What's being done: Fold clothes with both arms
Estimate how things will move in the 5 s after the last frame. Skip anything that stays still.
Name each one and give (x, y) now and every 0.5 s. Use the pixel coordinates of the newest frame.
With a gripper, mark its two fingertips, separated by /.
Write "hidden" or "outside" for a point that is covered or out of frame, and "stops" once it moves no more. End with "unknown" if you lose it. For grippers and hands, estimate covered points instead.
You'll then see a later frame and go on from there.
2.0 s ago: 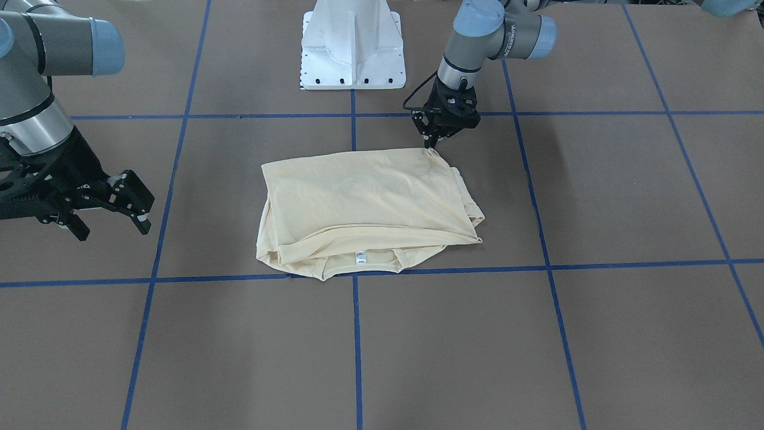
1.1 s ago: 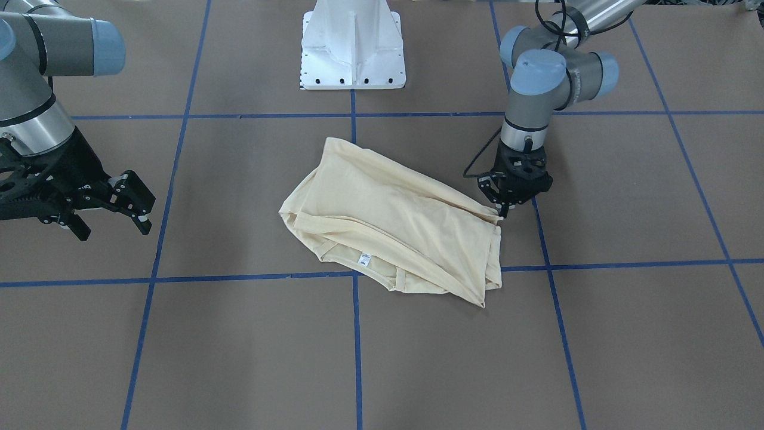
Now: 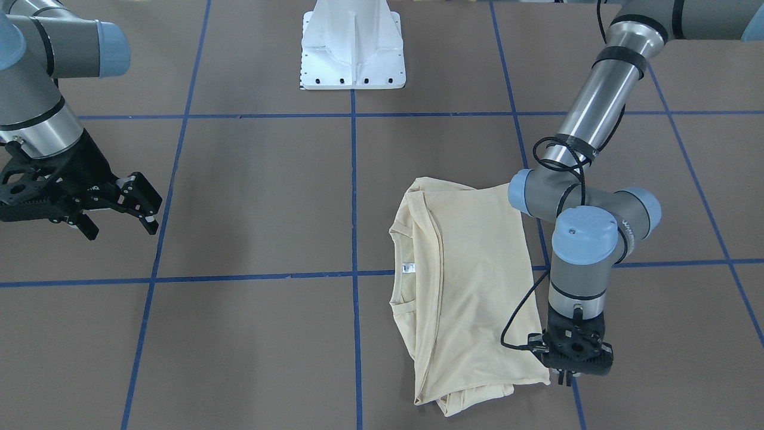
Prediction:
cream shirt: (466, 291) (466, 291) (466, 291) (466, 291) (466, 291) (466, 291) (466, 291) (466, 291) (458, 288) (449, 283) (405, 255)
robot's left gripper: (565, 379)/(562, 379) (616, 376)/(577, 364) (632, 361)/(578, 344) (638, 352)/(583, 336) (641, 348)/(587, 332) (641, 348)/(587, 332) (642, 347)/(587, 331) stops
robot's right gripper: (156, 231)/(101, 237) (263, 230)/(213, 230) (377, 236)/(334, 228) (404, 231)/(377, 225) (404, 230)/(384, 226) (403, 230)/(384, 226) (402, 230)/(385, 226) (397, 231)/(392, 229) (397, 231)/(397, 231) (366, 224)/(365, 224) (308, 196)/(308, 196)

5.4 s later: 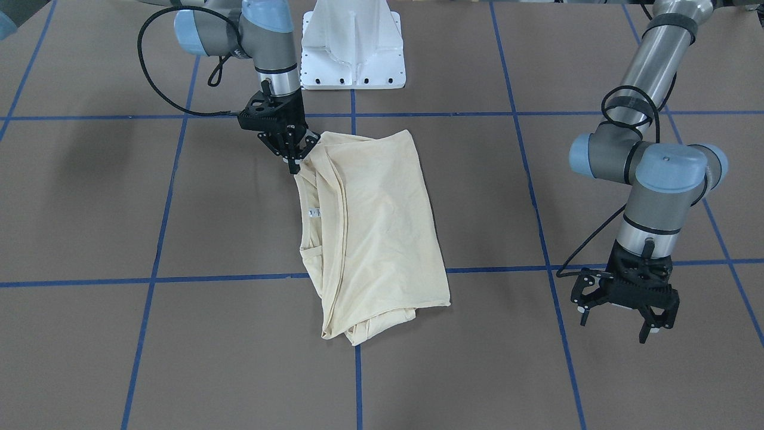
robot's left gripper: (639, 339)/(585, 323) (637, 338)/(583, 322) (633, 335)/(580, 319) (633, 330)/(581, 315) (635, 329)/(583, 314) (634, 329)/(582, 314) (633, 329)/(581, 314) (619, 321)/(569, 304) (553, 246)/(510, 230) (472, 172)/(437, 160) (438, 150)/(412, 144)
robot's right gripper: (296, 172)/(296, 172) (301, 165)/(296, 165) (330, 183)/(298, 183) (351, 188)/(321, 189) (333, 188)/(328, 188) (326, 185)/(326, 185) (286, 182)/(285, 181) (292, 185)/(275, 185) (307, 170)/(266, 174) (290, 155)/(248, 161) (289, 154)/(247, 160)

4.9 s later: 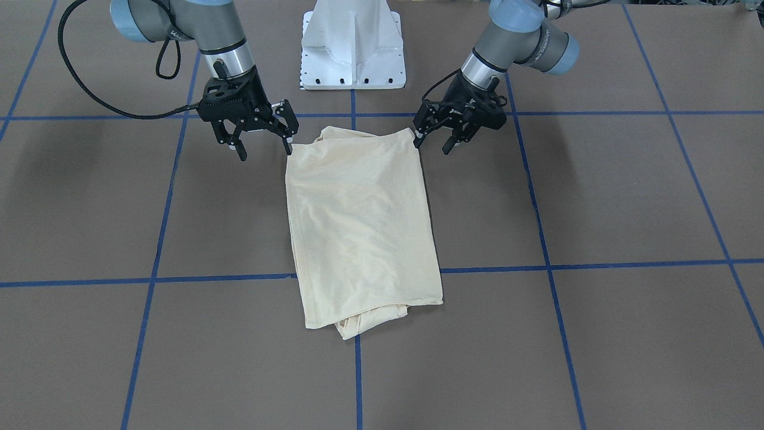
robot's left gripper: (445, 153)/(416, 147) (425, 141)/(400, 136) (421, 139)/(399, 135) (419, 140)/(398, 137) (406, 140)/(403, 140) stops
robot's right gripper: (289, 154)/(247, 160) (289, 154)/(247, 160) (289, 154)/(247, 160) (289, 154)/(247, 160) (290, 154)/(248, 160) (293, 153)/(253, 156) (318, 141)/(286, 134) (334, 144)/(309, 135) (336, 147)/(312, 136) (338, 145)/(319, 136) (335, 146)/(327, 142)

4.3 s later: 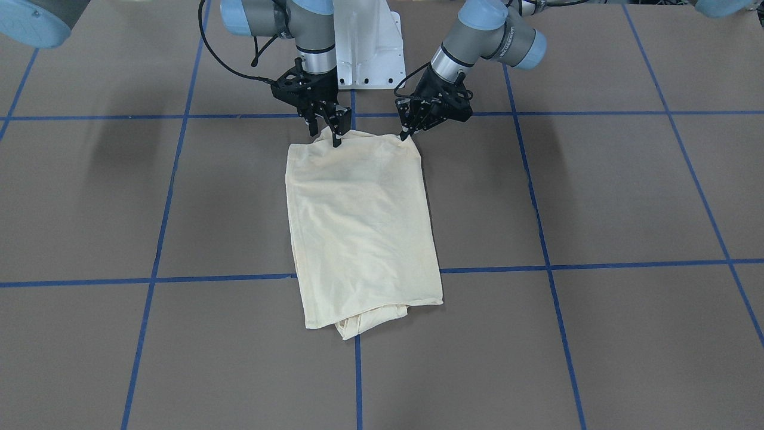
cream shirt: (362, 228) (362, 226) (362, 225) (361, 220) (359, 209) (357, 198) (356, 193) (357, 204) (358, 215) (358, 222) (358, 222)
robot's left gripper: (404, 140)/(403, 140) (404, 140)/(403, 139) (403, 138)/(402, 138) (398, 113)/(397, 112) (398, 68)/(397, 67) (395, 90)/(394, 89) (417, 167)/(415, 167) (428, 219)/(427, 219) (448, 244)/(432, 242) (484, 246)/(438, 236) (514, 219)/(467, 207)
robot's right gripper: (337, 146)/(315, 136) (337, 147)/(325, 140) (331, 147)/(329, 146) (327, 118)/(326, 117) (320, 64)/(318, 64) (316, 102)/(314, 101) (326, 165)/(324, 165) (339, 205)/(337, 205) (333, 246)/(322, 243) (342, 249)/(297, 239) (278, 231)/(228, 224)

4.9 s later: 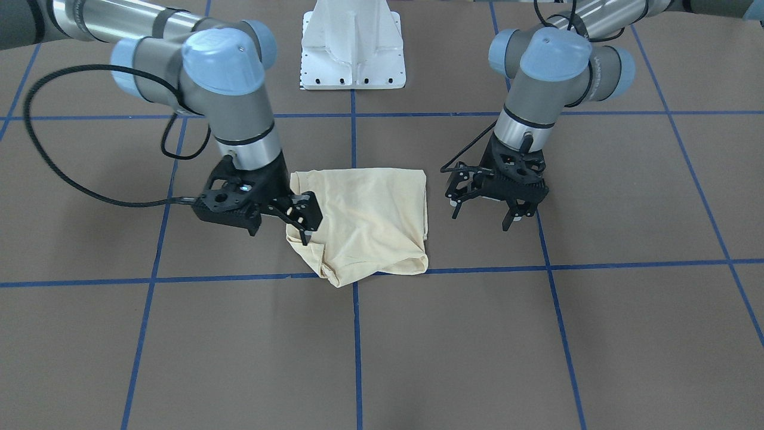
robot's left gripper: (502, 228)/(456, 217) (599, 195)/(548, 181) outside/(718, 158) outside outside outside outside stops
robot's right gripper: (304, 241)/(256, 232) (149, 203)/(91, 201) outside outside outside outside outside stops

